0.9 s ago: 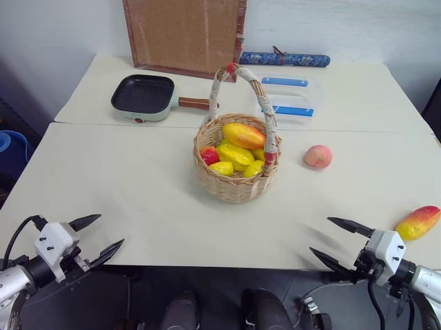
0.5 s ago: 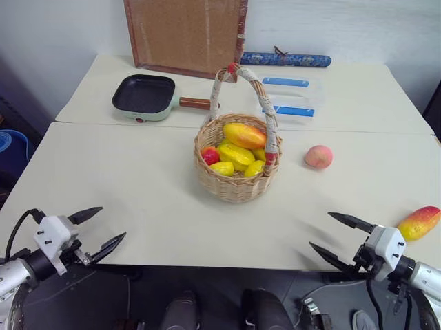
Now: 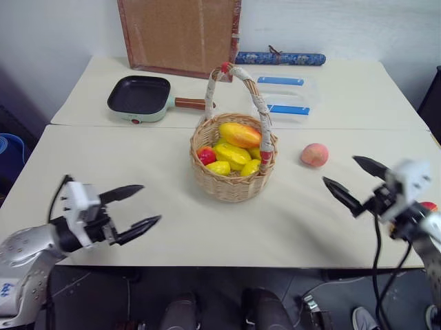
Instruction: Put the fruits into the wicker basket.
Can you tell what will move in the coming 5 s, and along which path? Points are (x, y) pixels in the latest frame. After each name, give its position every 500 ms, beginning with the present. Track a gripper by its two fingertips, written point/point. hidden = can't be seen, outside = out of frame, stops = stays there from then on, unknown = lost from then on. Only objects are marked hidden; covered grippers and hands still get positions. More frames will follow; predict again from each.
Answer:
pink peach: (318, 156) (318, 156) (318, 156) (287, 113) (220, 168) (223, 172) (227, 176) (229, 179) (229, 179) (226, 178) (219, 176)
red-yellow mango: (418, 222) (418, 222) (418, 222) (418, 222) (418, 222) (418, 222) (418, 222) (417, 219) (413, 217) (366, 192) (297, 151)
wicker basket: (236, 153) (236, 153) (236, 153) (236, 153) (232, 152) (233, 152) (235, 152) (236, 152) (236, 152) (232, 151) (226, 149)
left gripper: (145, 186)/(162, 216) (196, 135)/(213, 173) (201, 115)/(216, 151) (166, 133)/(178, 163) (165, 137)/(178, 167) (181, 139)/(191, 173) (197, 142)/(204, 179) (210, 144)/(214, 184) (206, 144)/(211, 185) (191, 142)/(201, 180) (170, 142)/(185, 174)
right gripper: (352, 157)/(322, 177) (322, 135)/(300, 144) (315, 144)/(300, 152) (283, 99)/(267, 118) (263, 107)/(245, 126) outside outside outside (404, 198)/(396, 202) (354, 177)/(346, 184) (290, 142)/(282, 151)

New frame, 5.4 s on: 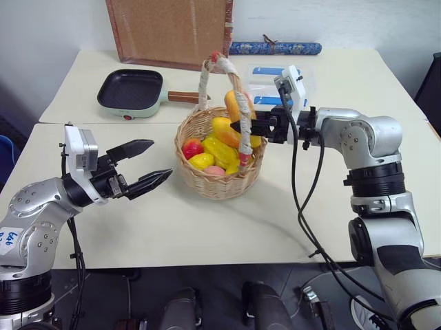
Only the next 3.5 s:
pink peach: (214, 175) (216, 175) (215, 175) (220, 174) (227, 172) (308, 160) hidden hidden
red-yellow mango: (243, 119) (220, 147) (216, 152) (219, 151) (225, 151) (306, 140) (336, 143) (334, 145)
wicker basket: (221, 148) (223, 148) (221, 147) (226, 146) (232, 145) (321, 131) (349, 137) (346, 139)
left gripper: (154, 142)/(173, 170) (153, 142)/(171, 170) (152, 148)/(167, 178) (154, 148)/(169, 178) (157, 147)/(172, 176) (174, 144)/(186, 173) (179, 139)/(189, 170) (157, 175)/(165, 205)
right gripper: (238, 114)/(230, 125) (277, 107)/(264, 127) (268, 135)/(248, 164) (257, 139)/(242, 160) (248, 135)/(241, 144) (335, 126)/(328, 132) (374, 137)/(362, 142) (409, 161)/(381, 180)

